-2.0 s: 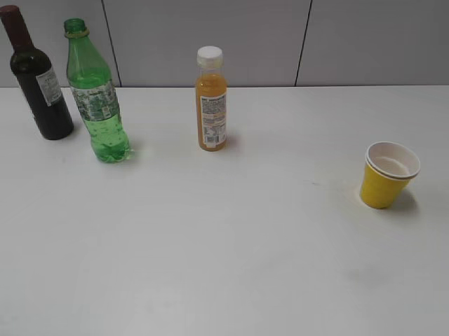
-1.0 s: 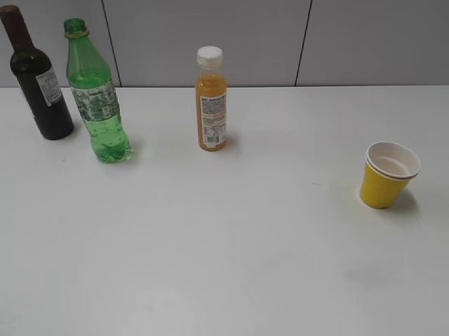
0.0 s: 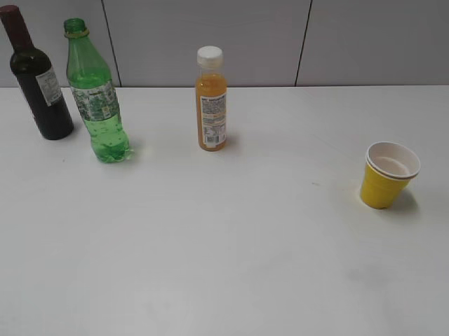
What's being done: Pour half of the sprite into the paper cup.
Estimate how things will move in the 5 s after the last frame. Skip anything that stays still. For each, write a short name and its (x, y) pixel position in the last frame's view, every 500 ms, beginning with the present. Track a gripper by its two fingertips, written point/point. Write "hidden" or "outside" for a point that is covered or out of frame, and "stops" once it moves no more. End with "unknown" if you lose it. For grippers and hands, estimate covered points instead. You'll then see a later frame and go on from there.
robot's right gripper: outside outside outside (429, 155)/outside (407, 161)/outside (398, 178)/(448, 175) (393, 184)/(441, 183) (383, 210)/(429, 208) (375, 204)/(419, 202) (369, 202)/(411, 201) (366, 191)/(406, 190)

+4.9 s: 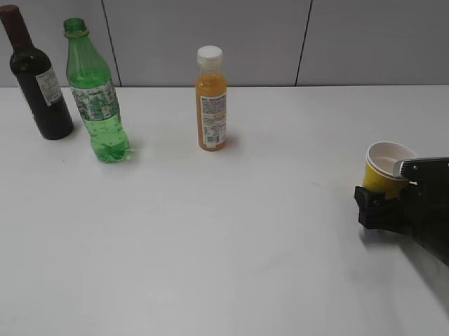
yellow paper cup: (388, 175) (389, 174) (391, 172) (393, 176) (375, 161) (314, 170) (254, 180) (224, 190) (220, 198) (219, 201) (218, 202)
robot's right gripper: (367, 193)/(408, 192) (364, 188)/(402, 188) (365, 188)/(395, 187) (369, 189)/(396, 188) (347, 177)/(373, 170) (280, 186)/(294, 165) (219, 194)/(228, 170) (196, 213)/(203, 188) (198, 223)/(204, 199) (198, 231)/(207, 195) (221, 236)/(231, 200)

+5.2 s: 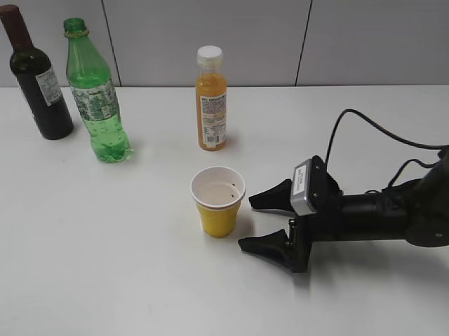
robot's right gripper: (238, 235)/(249, 200) (297, 167)/(320, 145) (375, 118)/(413, 115) (403, 90)/(444, 89) (427, 64)/outside (436, 75)/outside outside outside outside outside outside

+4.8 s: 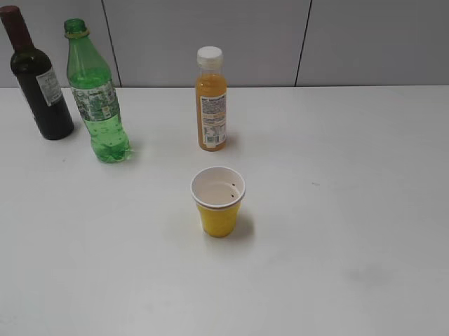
robot's left gripper: outside outside outside outside outside outside outside outside outside outside outside/(31, 99)

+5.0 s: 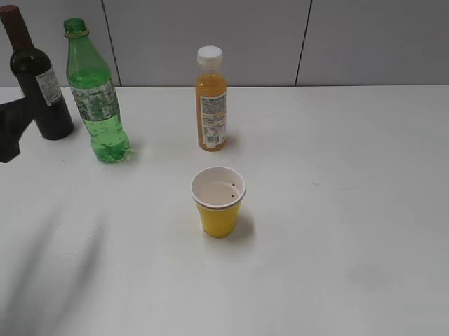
green Sprite bottle: (96, 94) (96, 94) (96, 94) (96, 94) (97, 93) (97, 93) (97, 93) (95, 92) (70, 87) (66, 96) (80, 111)
robot's left gripper: outside/(25, 98) (26, 96)/(72, 108) (44, 101)/(88, 111) (67, 98)/(107, 107) (79, 97)/(117, 104) (89, 93)/(125, 100) (90, 93)/(125, 98) (96, 94)/(121, 98) (78, 93)/(105, 97) (58, 92)/(91, 102) (69, 102)/(101, 120)

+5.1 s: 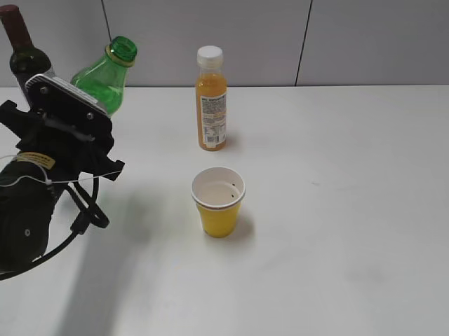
green Sprite bottle: (82, 113) (94, 126) (106, 139) (113, 143) (114, 144) (116, 146) (117, 147) (117, 148) (116, 148) (115, 148) (112, 148)
robot's left gripper: (70, 102)/(101, 121) (82, 105)/(110, 128) (92, 122)/(113, 147) (102, 123)/(118, 150) (106, 122)/(118, 150) (115, 121)/(122, 150) (116, 121)/(121, 150) (117, 121)/(121, 150) (116, 121)/(120, 150) (114, 121)/(118, 149) (108, 121)/(113, 150)

